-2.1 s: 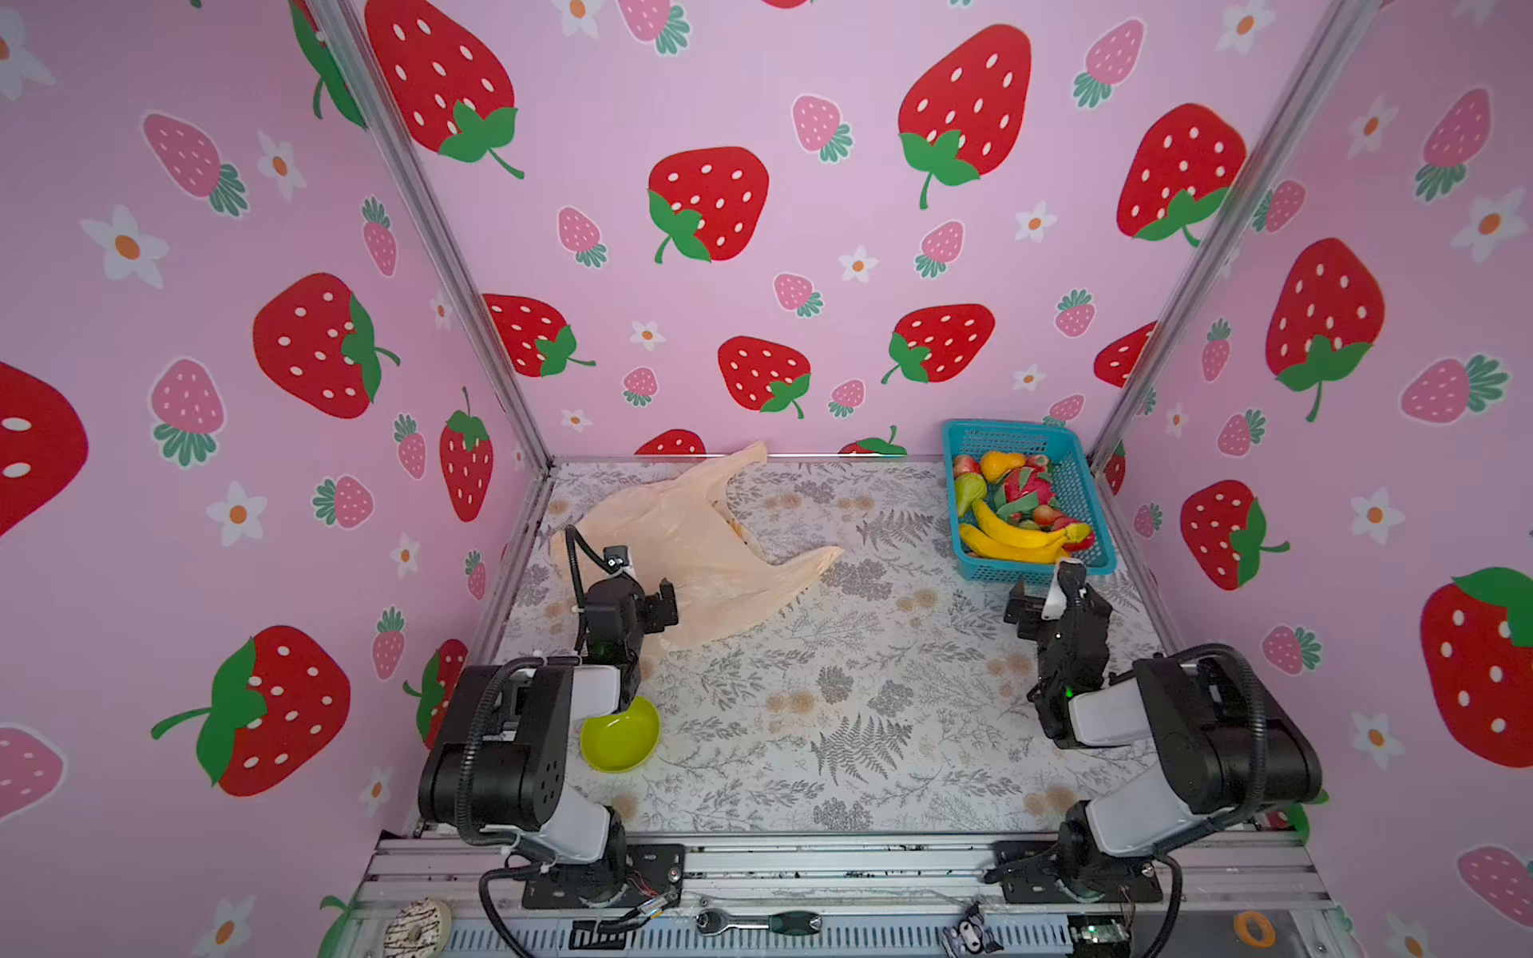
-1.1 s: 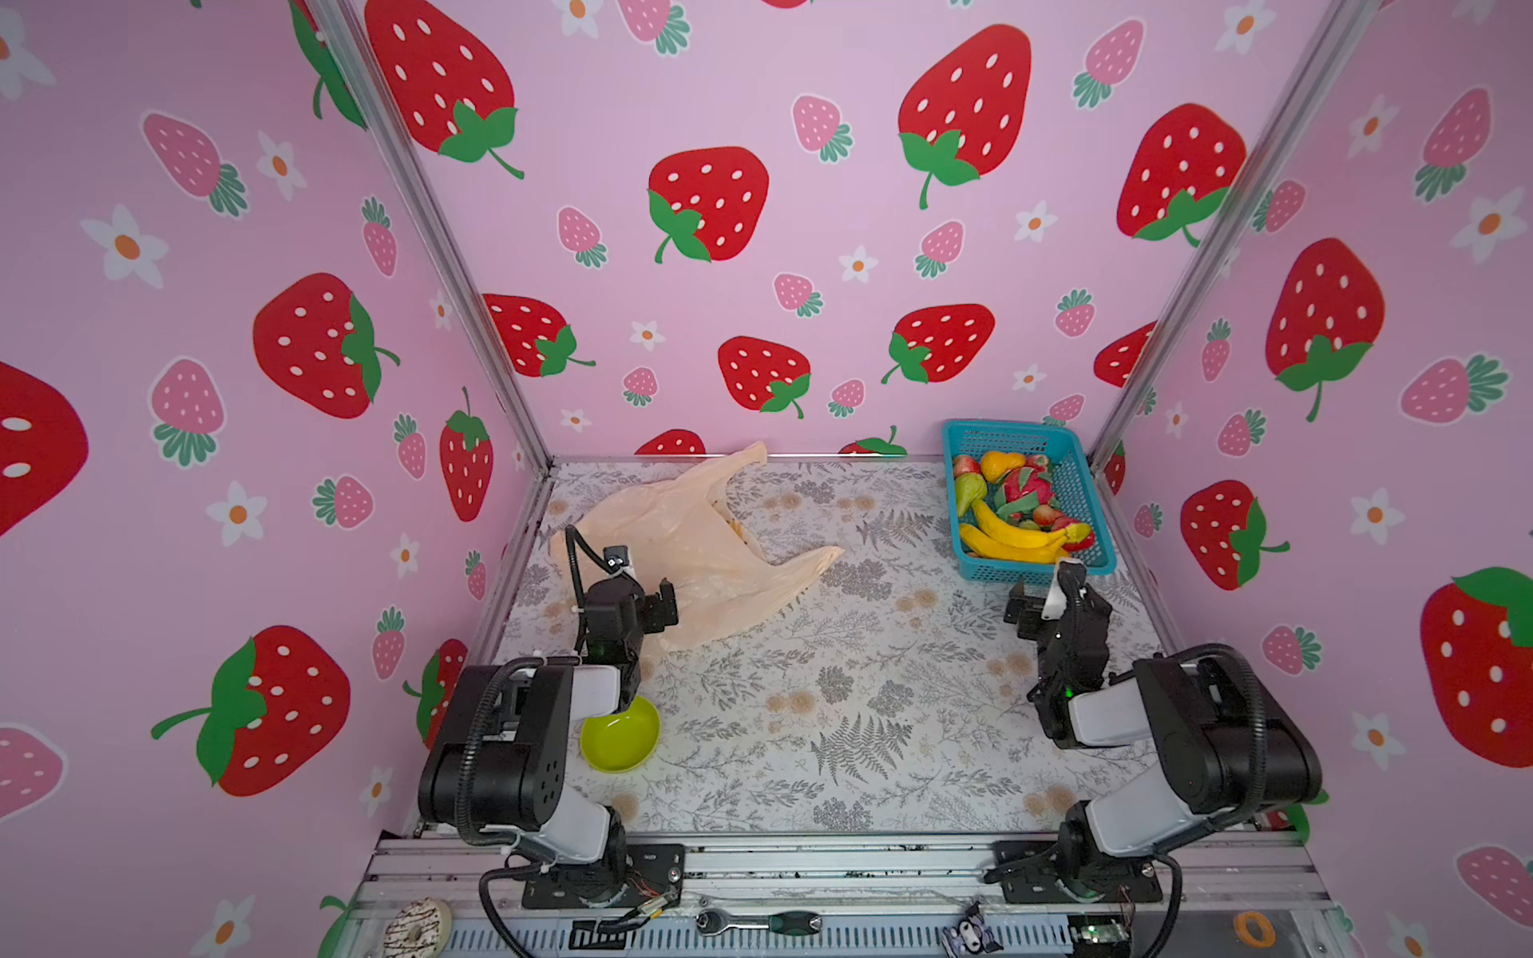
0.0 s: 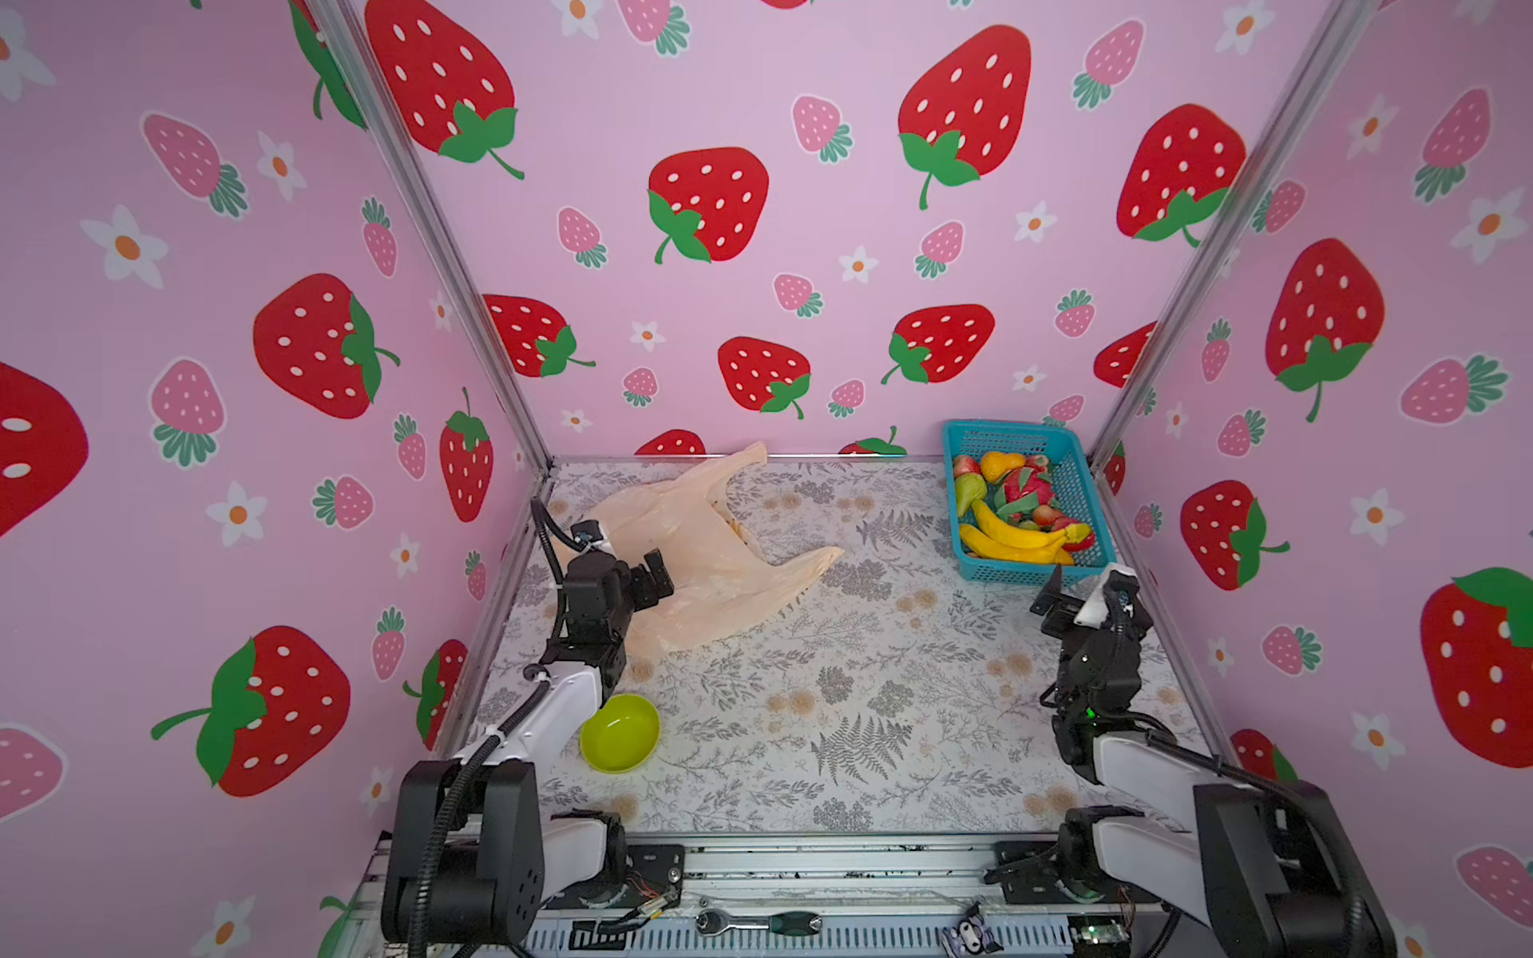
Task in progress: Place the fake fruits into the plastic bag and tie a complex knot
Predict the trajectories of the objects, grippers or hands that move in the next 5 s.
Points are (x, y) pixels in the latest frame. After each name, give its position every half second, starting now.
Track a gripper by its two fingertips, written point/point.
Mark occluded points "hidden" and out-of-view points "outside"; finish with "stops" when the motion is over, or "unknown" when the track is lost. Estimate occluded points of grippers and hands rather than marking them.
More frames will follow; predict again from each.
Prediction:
translucent beige plastic bag: (690, 556) (690, 556) (691, 556) (692, 556) (714, 560) (745, 567) (760, 570) (764, 570) (773, 563) (782, 555) (784, 556)
robot's left gripper: (604, 572)/(659, 554) (683, 543)/(734, 533) (696, 535)/(745, 529) (709, 536)/(732, 535) (729, 541)/(730, 541) (757, 525)/(757, 525) (766, 531)/(766, 531) (768, 527)/(769, 527) (753, 546)/(754, 546) (753, 558)/(774, 551) (764, 554)/(794, 546)
robot's right gripper: (1059, 564)/(1120, 587) (977, 549)/(1031, 558) (954, 562)/(1006, 568) (948, 566)/(999, 572) (951, 563)/(1004, 570) (962, 516)/(1001, 525) (849, 576)/(875, 578) (820, 557)/(836, 561) (845, 544)/(845, 544) (835, 528)/(835, 528) (831, 530)/(831, 530)

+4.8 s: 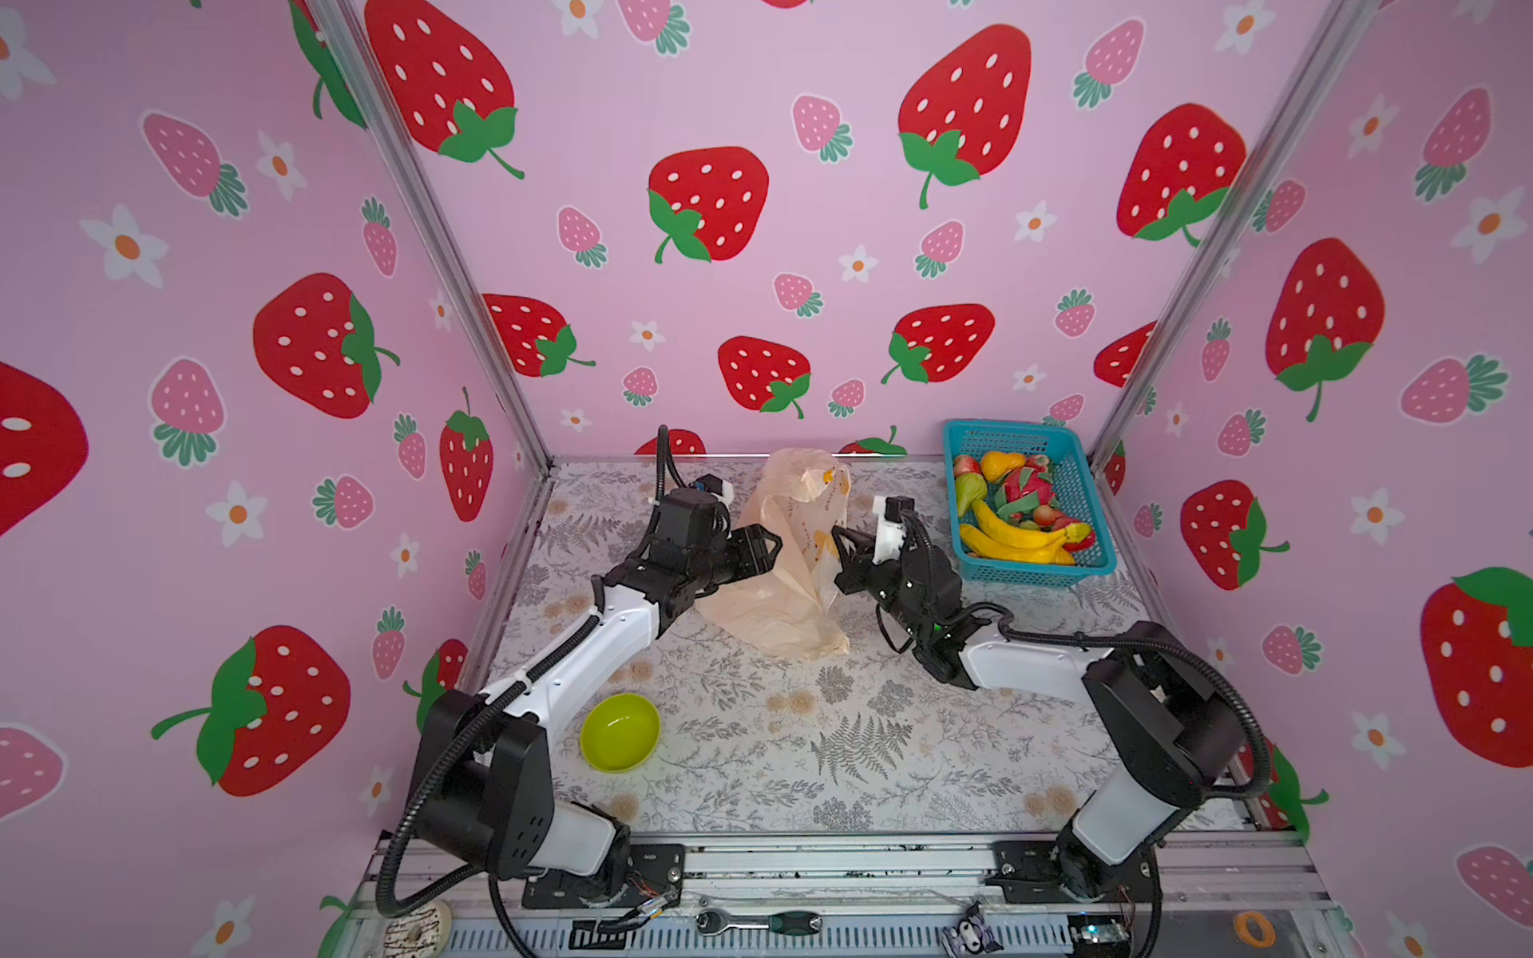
translucent beige plastic bag: (781, 558) (788, 553) (786, 562) (780, 581) (781, 582) (771, 584) stops
robot's left gripper: (752, 551)/(781, 542) (775, 555)/(776, 555) (747, 511)/(748, 510) (780, 535)/(781, 534) (781, 538)/(782, 538) (772, 551)/(772, 551) (787, 552)/(787, 552) stops
robot's right gripper: (833, 529)/(833, 529) (844, 532)/(844, 532) (892, 543)/(892, 543) (862, 561)/(885, 549) (864, 532)/(894, 510) (889, 487)/(889, 486) (877, 513)/(895, 512) (956, 509)/(1003, 512) (1050, 514)/(1093, 543) (1044, 507)/(1076, 533) (1050, 510)/(1069, 529)

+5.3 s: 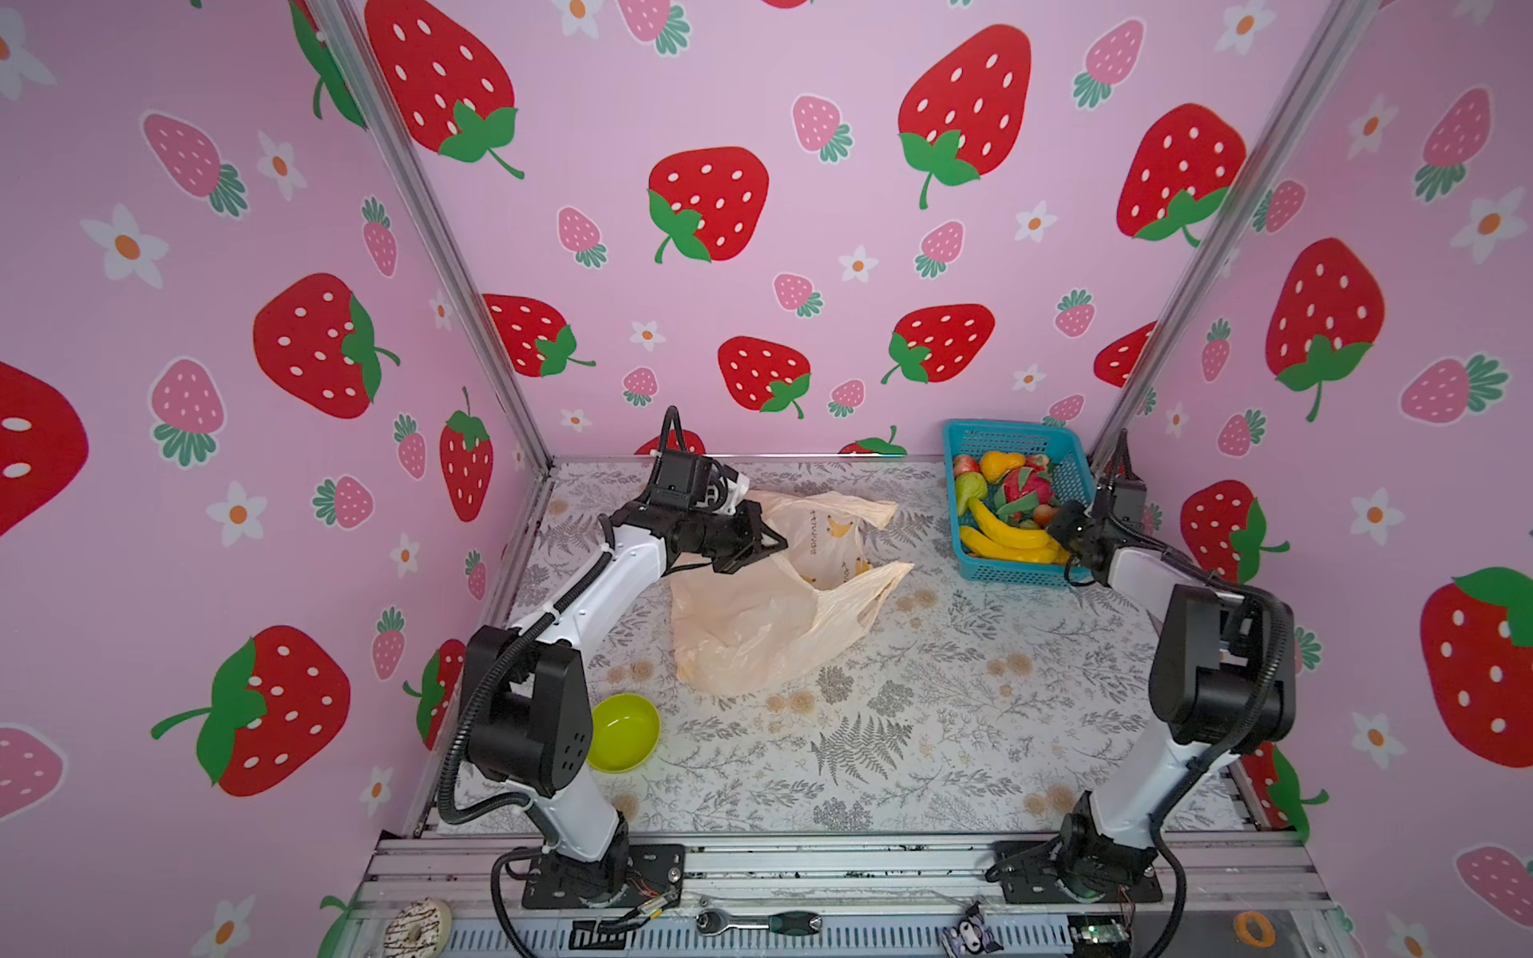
translucent beige plastic bag: (774, 596) (774, 596) (774, 596) (774, 596) (778, 595) (782, 594) (786, 595) (795, 599) (807, 605) (810, 593) (810, 577)
yellow banana bunch: (1018, 536) (1018, 534) (1018, 529) (1007, 505) (954, 552) (915, 575) (907, 559) (890, 565) (871, 589) (863, 597) (853, 598)
robot's left gripper: (787, 545)/(787, 544) (788, 545)/(788, 544) (788, 545)/(788, 544) (788, 545)/(789, 545) (790, 542)/(790, 542) (793, 544)/(793, 543) (794, 546)/(794, 545) (802, 548)/(802, 548) (828, 553)/(828, 553) (845, 555)/(845, 554) (861, 552)/(861, 552)
robot's right gripper: (1056, 510)/(1067, 521) (1068, 497)/(1073, 501) (1077, 477)/(1082, 480) (1075, 442)/(1081, 444) (985, 498)/(991, 498) (944, 497)/(950, 497) (945, 481)/(951, 481) (932, 491)/(938, 492) (911, 528)/(916, 528) (910, 527)/(915, 528) (889, 536)/(893, 537)

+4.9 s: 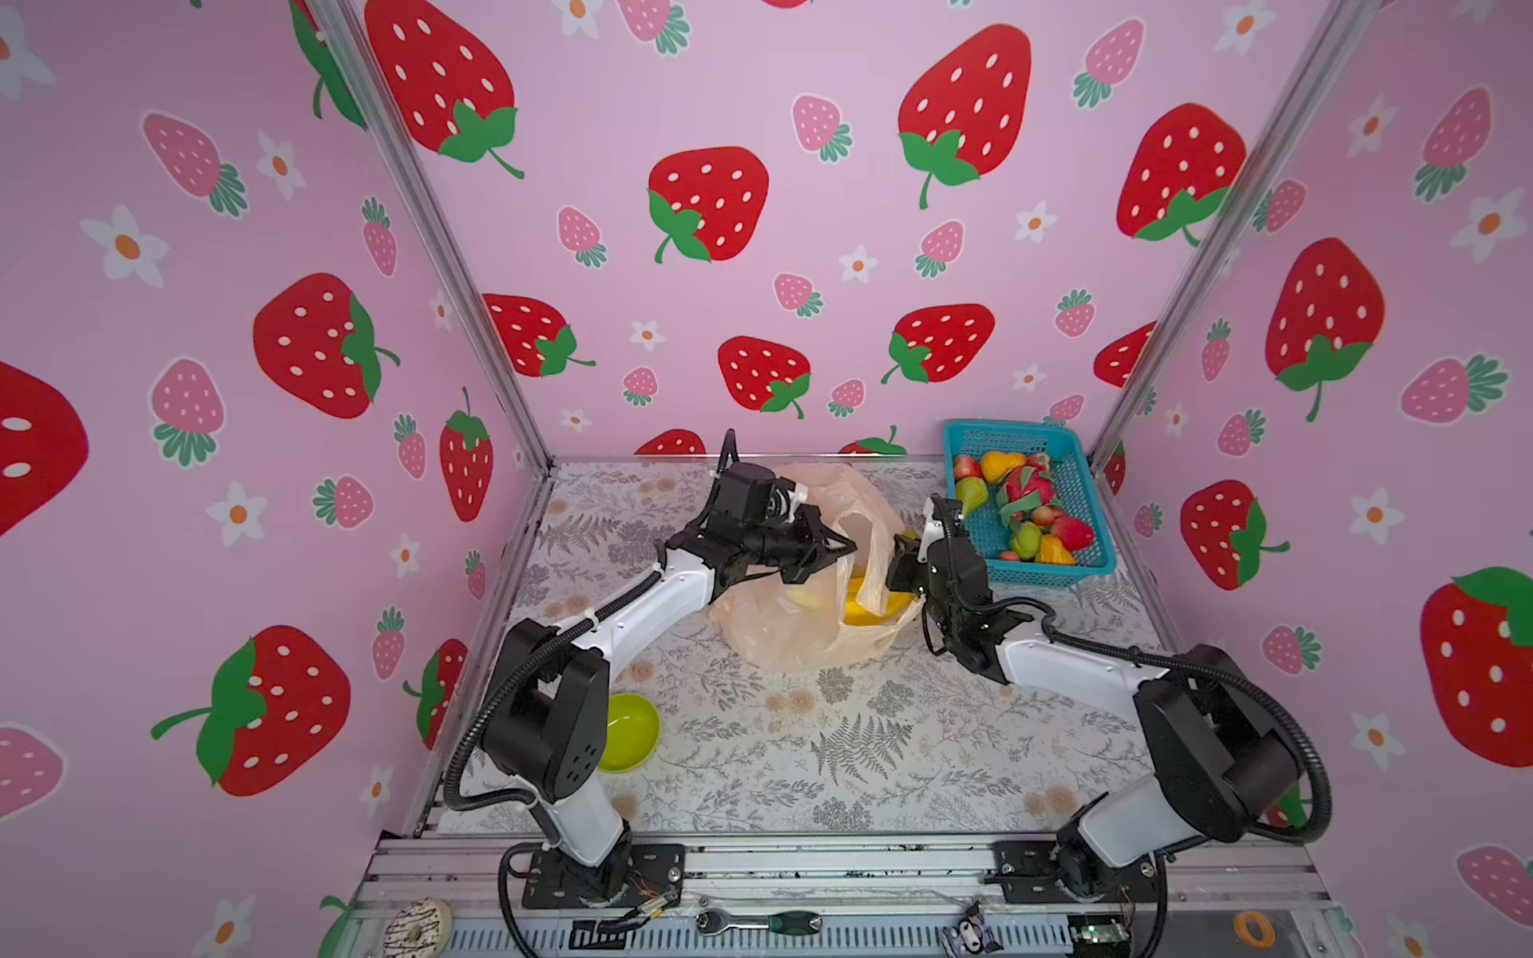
translucent beige plastic bag: (810, 572) (812, 594) (807, 596) (795, 594) (787, 598) (795, 589) (806, 577) (817, 565) (814, 567) (808, 571) (802, 575)
yellow banana bunch: (855, 599) (846, 596) (843, 599) (829, 589) (823, 587) (827, 583) (835, 578) (842, 573) (836, 578) (828, 586) (821, 592)
robot's left gripper: (856, 548)/(856, 548) (869, 554)/(870, 554) (867, 555)/(867, 555) (814, 547)/(814, 547) (806, 548)/(806, 548) (806, 547)/(806, 546) (805, 546)/(805, 546) (793, 532)/(793, 531) (775, 499)/(776, 498) (779, 526)/(779, 526) (785, 535)/(785, 535)
robot's right gripper: (893, 536)/(897, 537) (878, 539)/(882, 541) (856, 542)/(865, 547) (871, 543)/(887, 545) (946, 517)/(977, 521) (895, 543)/(920, 539) (861, 584)/(880, 582) (886, 539)/(886, 539) (886, 537)/(886, 537) (874, 565)/(878, 565) (851, 577)/(889, 548)

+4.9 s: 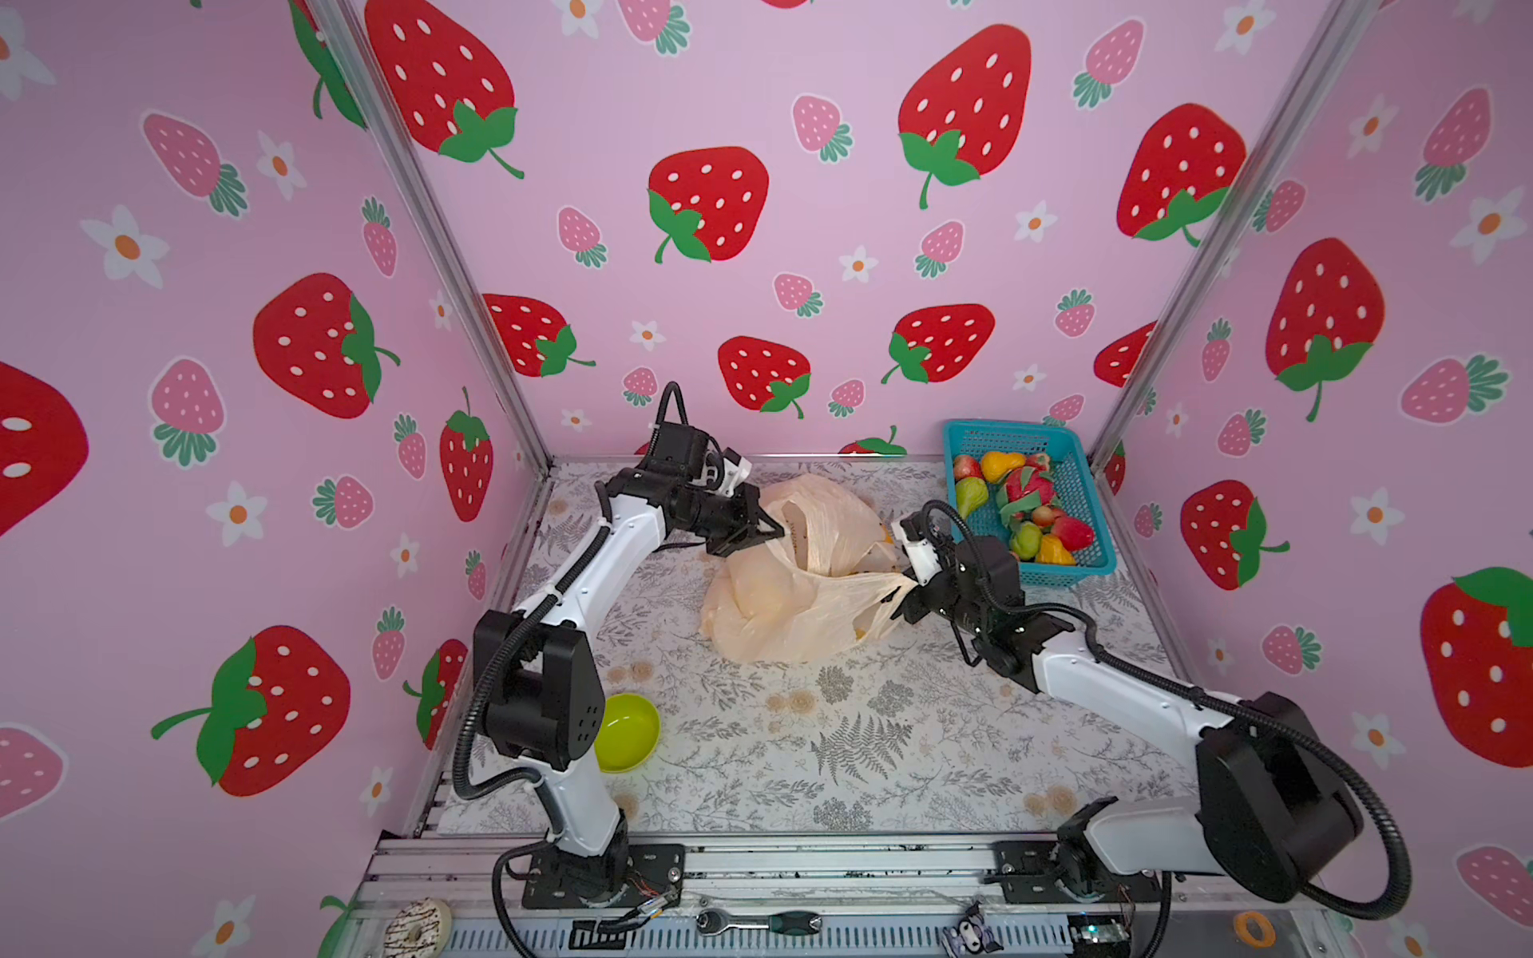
robot's right gripper: (862, 573)/(897, 550) (799, 582)/(839, 547) (822, 541)/(852, 532) (893, 507)/(900, 505) (887, 482)/(917, 470) (849, 523)/(890, 495) (959, 480)/(999, 478) (1035, 480)/(1075, 490) (1039, 500)/(1072, 500) (1029, 503)/(1057, 500) (1022, 510)/(1050, 507)

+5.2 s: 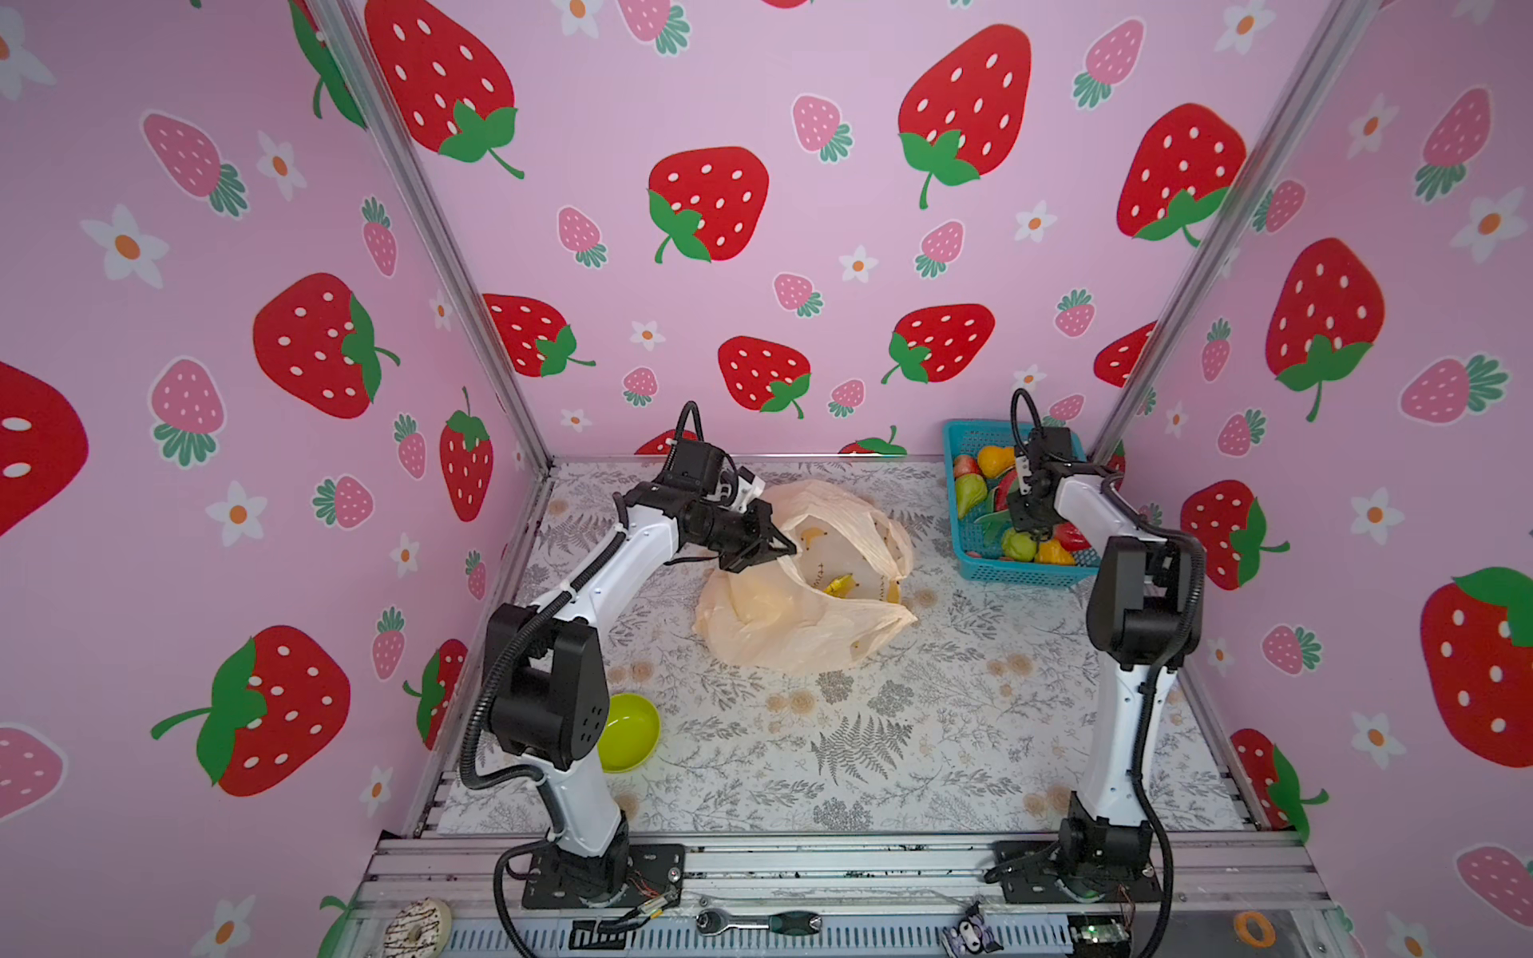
small red fruit: hidden (1040, 520) (966, 555) (895, 584) (846, 589) (814, 588) (807, 583) (801, 575) stops
robot's right gripper: (1020, 513)/(1047, 510) (1020, 505)/(1041, 503) (961, 516)/(980, 516) (886, 605)/(899, 601) (831, 599)/(843, 591) (786, 590)/(803, 580) (811, 584)/(835, 570) (890, 575)/(913, 564) (1001, 490)/(1042, 496) (1046, 494)/(1090, 498) (1058, 526)/(1100, 522)

